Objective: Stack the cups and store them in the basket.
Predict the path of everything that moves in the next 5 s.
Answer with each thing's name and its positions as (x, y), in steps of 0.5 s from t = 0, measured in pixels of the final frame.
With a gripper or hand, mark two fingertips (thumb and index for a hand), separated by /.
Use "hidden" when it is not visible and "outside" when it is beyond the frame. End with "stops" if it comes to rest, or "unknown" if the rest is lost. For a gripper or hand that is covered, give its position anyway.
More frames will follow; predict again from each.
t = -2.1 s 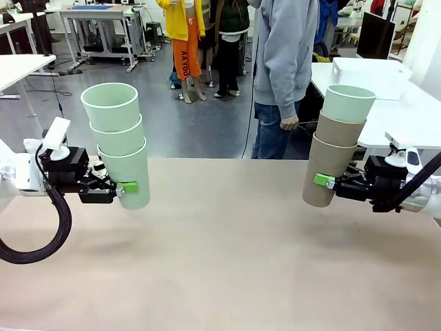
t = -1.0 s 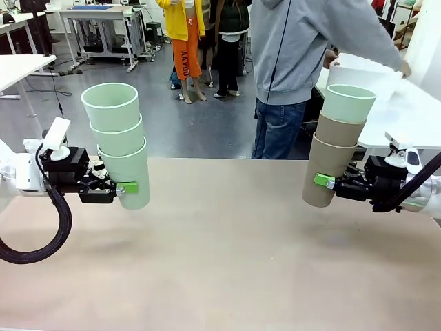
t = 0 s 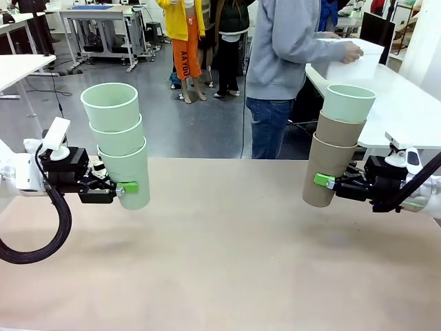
white plastic basket: (344, 61) (337, 67) (313, 81) (279, 99) (254, 122) (232, 147) (229, 169) (230, 171) (230, 171) (229, 173) (229, 177)
hand on the left: (362, 53)/(358, 58) (338, 53)/(340, 61) (285, 65)/(287, 75) (230, 79)/(230, 90) (197, 97)/(199, 106) (168, 118)/(171, 125) (161, 142)/(165, 149) (162, 145)/(166, 152) (161, 145)/(166, 152) (160, 156)/(165, 163) (157, 168)/(165, 176)
hand on the right: (341, 37)/(334, 41) (356, 42)/(349, 48) (350, 53)/(343, 62) (333, 73)/(323, 81) (316, 97)/(308, 106) (301, 123)/(295, 133) (301, 147)/(294, 153) (302, 150)/(294, 155) (301, 149)/(294, 153) (298, 146)/(291, 150) (294, 143)/(289, 146)

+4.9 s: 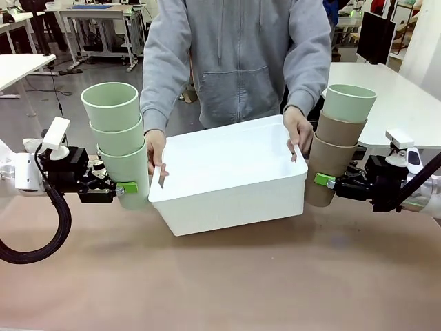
stack of green cups: (118, 143) (121, 145) (120, 115) (166, 137) (213, 158) (220, 172) (214, 179) (214, 180) (209, 193) (208, 195) (204, 196)
white plastic basket: (229, 176) (229, 180) (227, 179) (224, 179) (221, 178) (219, 178) (218, 176) (218, 173) (221, 173) (219, 171) (216, 172)
hand on the left: (158, 165)/(165, 174) (156, 178)/(165, 185) (153, 177)/(163, 184) (150, 175)/(158, 185) (147, 174)/(153, 186) (145, 174)/(152, 185) (144, 172)/(153, 176) (145, 169)/(154, 172) (148, 171)/(157, 173) (147, 166)/(156, 170) (144, 158)/(152, 162)
hand on the right: (295, 143)/(289, 146) (292, 141)/(288, 146) (289, 134)/(285, 139) (288, 134)/(285, 140) (287, 135)/(284, 140) (285, 135)/(281, 140) (284, 133)/(280, 138) (286, 133)/(283, 138) (286, 140)/(282, 142) (285, 137)/(282, 140) (288, 144)/(283, 148)
robot's left gripper: (139, 187)/(144, 163) (138, 188)/(144, 164) (132, 164)/(140, 142) (172, 173)/(179, 153) (195, 192)/(199, 172) (204, 199)/(206, 180) (204, 205)/(205, 186) (205, 207)/(205, 188) (206, 205)/(207, 184) (187, 178)/(193, 157) (102, 126)/(121, 108)

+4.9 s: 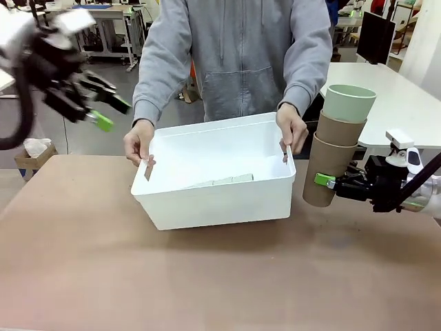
stack of green cups: (204, 196) (205, 196) (205, 196) (213, 197) (225, 199) (236, 201) (244, 202) (248, 204) (249, 206) stops
stack of brown and green cups: (336, 143) (336, 143) (336, 143) (336, 143) (337, 143) (332, 135) (305, 98) (261, 102) (241, 124) (229, 150) (228, 160)
white plastic basket: (216, 172) (215, 172) (215, 173) (214, 172) (214, 171) (215, 170) (221, 170) (225, 173) (227, 175) stops
hand on the left: (145, 159)/(152, 163) (144, 154)/(151, 159) (142, 149)/(149, 155) (145, 140)/(150, 147) (151, 129)/(154, 137) (157, 120)/(158, 128) (163, 119)/(165, 129) (166, 120)/(166, 134) (166, 124)/(165, 137) (167, 129)/(165, 141) (165, 131)/(164, 143)
hand on the right: (287, 143)/(283, 147) (289, 148)/(283, 150) (290, 153)/(283, 154) (291, 160)/(282, 160) (291, 170)/(281, 169) (293, 177)/(281, 176) (300, 178)/(286, 176) (303, 179)/(289, 179) (306, 181)/(292, 181) (309, 183)/(296, 185) (307, 186)/(294, 188)
robot's left gripper: (123, 132)/(139, 115) (64, 112)/(84, 93) stops
robot's right gripper: (310, 163)/(313, 176) (310, 163)/(313, 176) (310, 163)/(313, 176) (310, 163)/(313, 176) (310, 163)/(313, 176) (314, 157)/(315, 171) (307, 121)/(301, 139) (263, 124)/(254, 144) (252, 138)/(243, 158) (245, 156)/(238, 179) (244, 166)/(238, 188)

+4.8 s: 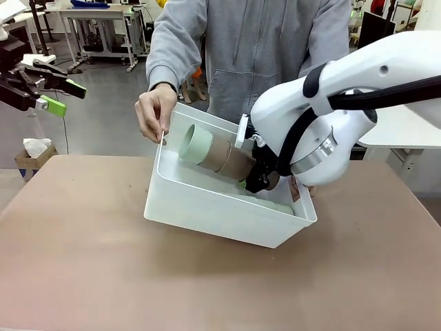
stack of green cups: (249, 210) (250, 210) (250, 210) (252, 208) (255, 207) (258, 205) (255, 191) (251, 179) (246, 170) (252, 146) (259, 122)
stack of brown and green cups: (228, 158) (229, 164) (229, 170) (233, 173) (237, 175) (241, 177) (244, 167) (245, 158) (240, 152) (246, 131) (252, 111)
white plastic basket: (228, 179) (228, 179) (228, 179) (231, 178) (235, 176) (239, 175) (236, 167) (232, 159) (227, 152) (236, 131) (246, 111)
hand on the left: (165, 131)/(164, 143) (164, 132)/(163, 143) (163, 132)/(161, 143) (165, 133)/(164, 144) (168, 133)/(167, 144) (172, 133)/(171, 144) (163, 132)/(166, 141) (154, 129)/(160, 136) (153, 120)/(158, 126) (170, 101)/(173, 108) (186, 82)/(189, 89)
hand on the right: (307, 186)/(294, 187) (307, 187)/(294, 189) (307, 187)/(295, 191) (310, 184)/(297, 187) (313, 180)/(300, 182) (316, 177)/(302, 177) (316, 154)/(305, 157) (314, 135)/(305, 140) (305, 132)/(297, 137) (306, 113)/(299, 120) (307, 94)/(301, 102)
robot's right gripper: (245, 162)/(239, 185) (245, 168)/(239, 191) (245, 171)/(240, 194) (245, 169)/(239, 195) (247, 152)/(242, 179) (288, 105)/(286, 130) (403, 49)/(411, 68) (433, 55)/outside (427, 55)/(438, 70) stops

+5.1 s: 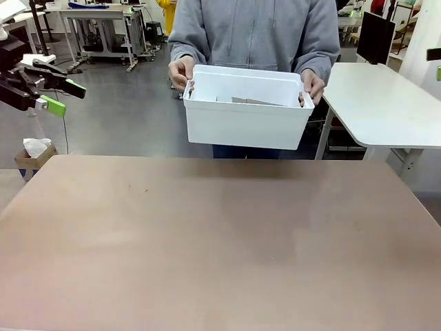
stack of green cups: (260, 117) (261, 111) (284, 99) (322, 81) (342, 65) (353, 65) (365, 71) (380, 81) (383, 85) stops
stack of brown and green cups: (254, 107) (254, 103) (277, 92) (314, 74) (336, 59) (347, 60) (357, 66) (372, 75) (376, 80) stops
white plastic basket: (247, 107) (251, 102) (277, 93) (314, 77) (339, 59) (349, 60) (359, 67) (373, 77) (377, 81) stops
hand on the left: (189, 78)/(192, 85) (196, 78)/(198, 85) (232, 74)/(233, 82) (296, 66)/(293, 72) (340, 54)/(336, 61) (360, 53)/(356, 60) (378, 59)/(374, 66) (396, 71)/(393, 77) (400, 78)/(396, 84) (382, 86)/(378, 92) (347, 97)/(343, 103)
hand on the right: (307, 90)/(301, 99) (303, 86)/(298, 94) (320, 67)/(313, 75) (339, 49)/(333, 59) (347, 32)/(343, 41) (347, 35)/(342, 42) (350, 44)/(345, 50) outside outside outside outside

